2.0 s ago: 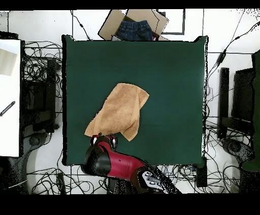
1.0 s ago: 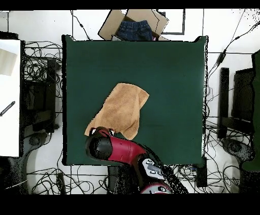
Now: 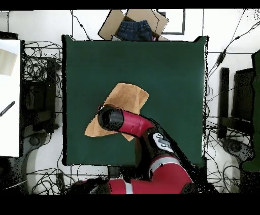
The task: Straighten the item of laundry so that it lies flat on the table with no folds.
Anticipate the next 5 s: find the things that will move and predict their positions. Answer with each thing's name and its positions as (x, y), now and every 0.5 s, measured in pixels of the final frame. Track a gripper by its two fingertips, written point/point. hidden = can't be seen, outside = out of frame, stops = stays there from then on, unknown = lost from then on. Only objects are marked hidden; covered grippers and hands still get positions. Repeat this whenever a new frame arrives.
gripper: (107, 107)/(114, 108) (117, 106)/(124, 107) (118, 106)/(125, 107) (118, 106)/(125, 107) (117, 106)/(124, 107) (112, 107)/(119, 107) (117, 101)/(125, 101) (121, 91)/(129, 91) (125, 92)/(133, 93) (128, 94)/(135, 95) (129, 95)/(137, 95)

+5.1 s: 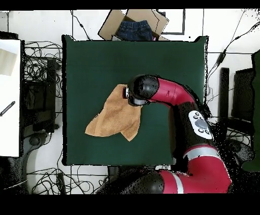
gripper: (129, 95)/(137, 95) (133, 89)/(142, 89) (145, 86)/(154, 85) (151, 87)/(159, 87) (148, 83)/(156, 83) (146, 83)/(154, 83) (146, 82)/(154, 82) (143, 82)/(151, 82) (140, 85)/(147, 85) stops

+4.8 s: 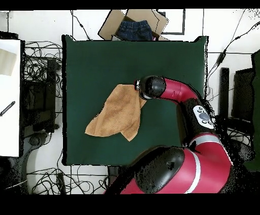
gripper: (139, 84)/(146, 84) (141, 81)/(148, 81) (144, 78)/(152, 78) (143, 85)/(150, 85) (137, 95)/(145, 95) (137, 96)/(144, 96) (136, 99)/(143, 99) (141, 98)/(149, 98) (147, 94)/(155, 94) (147, 94)/(154, 94) (145, 95)/(152, 95)

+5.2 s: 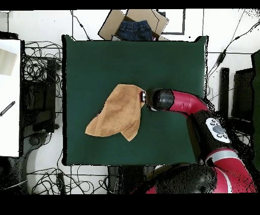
tan towel: (119, 112) (119, 112) (119, 112) (119, 112) (119, 112) (119, 112) (120, 112) (121, 111) (127, 110) stops
gripper: (144, 96)/(152, 95) (142, 98)/(149, 98) (145, 97)/(147, 97) (146, 97)/(146, 97) (146, 97)/(146, 97) (146, 97)/(146, 97) (148, 97)/(148, 97) (149, 98)/(149, 98) (158, 95)/(158, 95) (157, 95)/(157, 95) (156, 98)/(156, 98)

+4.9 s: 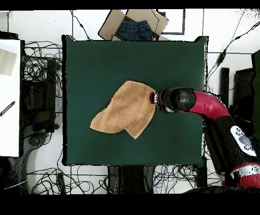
tan towel: (126, 110) (131, 112) (136, 114) (137, 114) (137, 115) (138, 116) (144, 117) (152, 121) (160, 124) (161, 125) (163, 126)
gripper: (156, 97)/(156, 97) (163, 105)/(163, 105) (170, 114)/(170, 114) (170, 114)/(170, 114) (169, 117)/(169, 117) (172, 118)/(172, 118) (178, 122)/(178, 122) (186, 126)/(186, 126) (193, 133)/(193, 133) stops

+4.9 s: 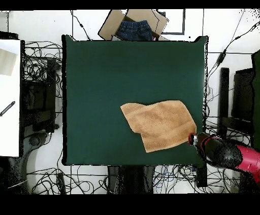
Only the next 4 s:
tan towel: (161, 125) (172, 128) (184, 131) (194, 132) (201, 134) (209, 138) (226, 140) (232, 141) (213, 134)
gripper: (193, 134)/(193, 134) (202, 134)/(202, 134) (214, 143)/(214, 143) (224, 143)/(224, 143) (230, 145)/(230, 145) (240, 149)/(240, 149) (259, 153)/(259, 153) outside (237, 150)/(237, 150)

